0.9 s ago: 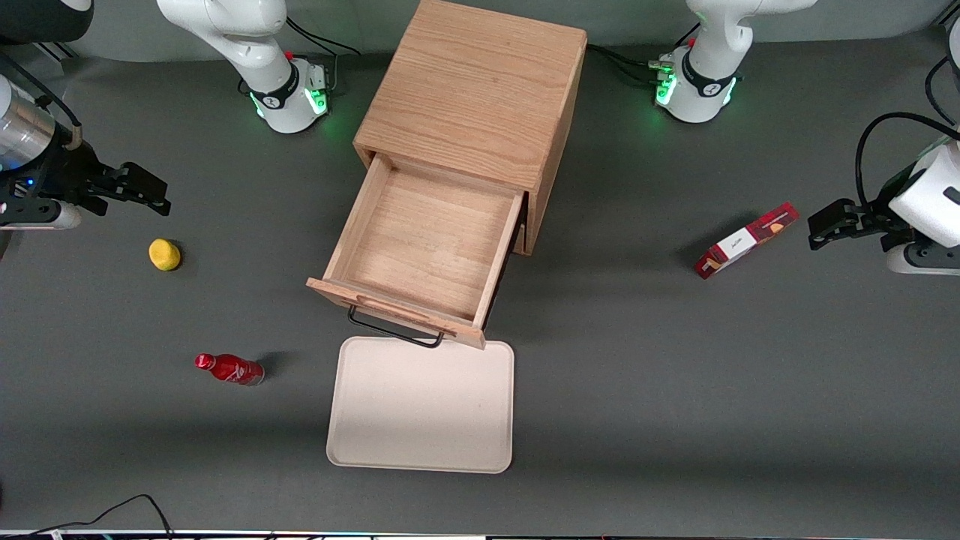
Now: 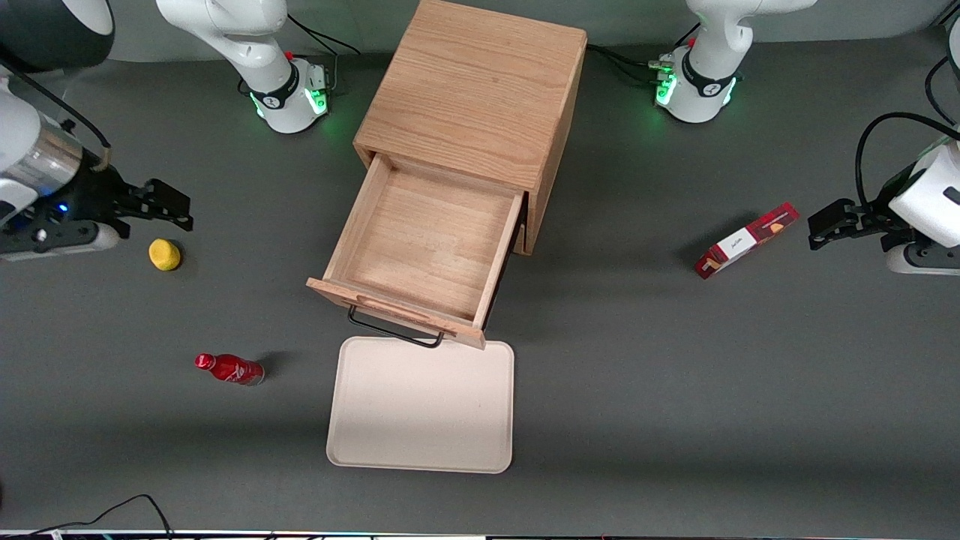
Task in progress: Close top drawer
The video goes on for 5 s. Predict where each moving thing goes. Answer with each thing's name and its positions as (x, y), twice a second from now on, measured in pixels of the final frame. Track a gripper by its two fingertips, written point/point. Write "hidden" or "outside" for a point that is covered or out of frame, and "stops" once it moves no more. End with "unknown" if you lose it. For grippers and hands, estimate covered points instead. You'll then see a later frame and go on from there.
wooden top drawer: (425, 251) (425, 251) (425, 251) (425, 251) (425, 251) (425, 251) (425, 248) (427, 244) (433, 230) (441, 212) (449, 192)
gripper: (134, 236)/(192, 228) (197, 307)/(251, 280) (289, 373)/(326, 328) (339, 378)/(370, 333) (348, 377)/(377, 334) (358, 372)/(385, 330) (365, 367)/(391, 325) (368, 365)/(394, 323) (372, 345)/(397, 303) (378, 324)/(403, 282) (384, 298)/(409, 257)

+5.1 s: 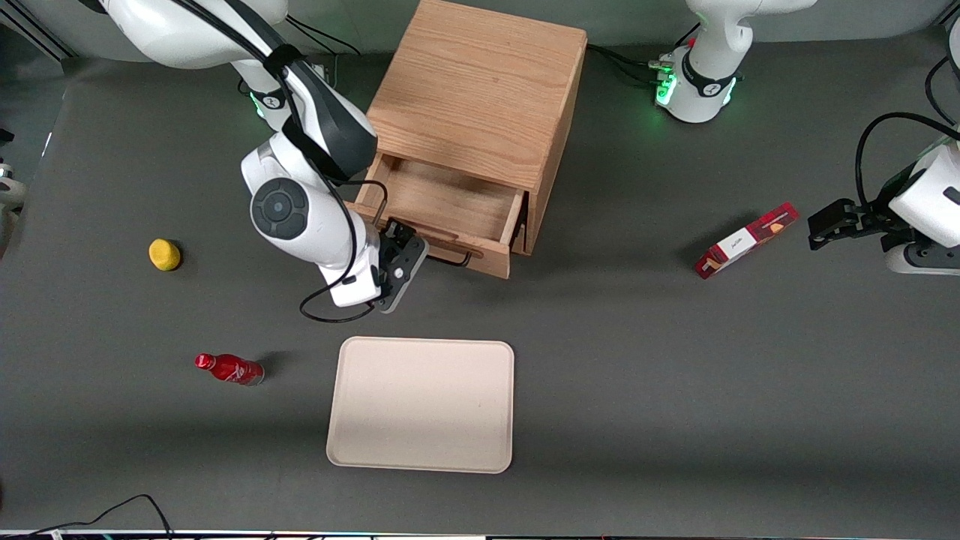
wooden top drawer: (451, 186) (457, 172) (461, 160) (465, 148) stops
gripper: (387, 290)/(412, 249) (393, 277)/(417, 237) (402, 263)/(425, 222) (413, 247)/(435, 207) (415, 242)/(438, 202) (415, 240)/(439, 200) (415, 233)/(441, 193) (394, 226)/(425, 184) (266, 238)/(313, 205) (112, 223)/(169, 209) (92, 223)/(151, 216)

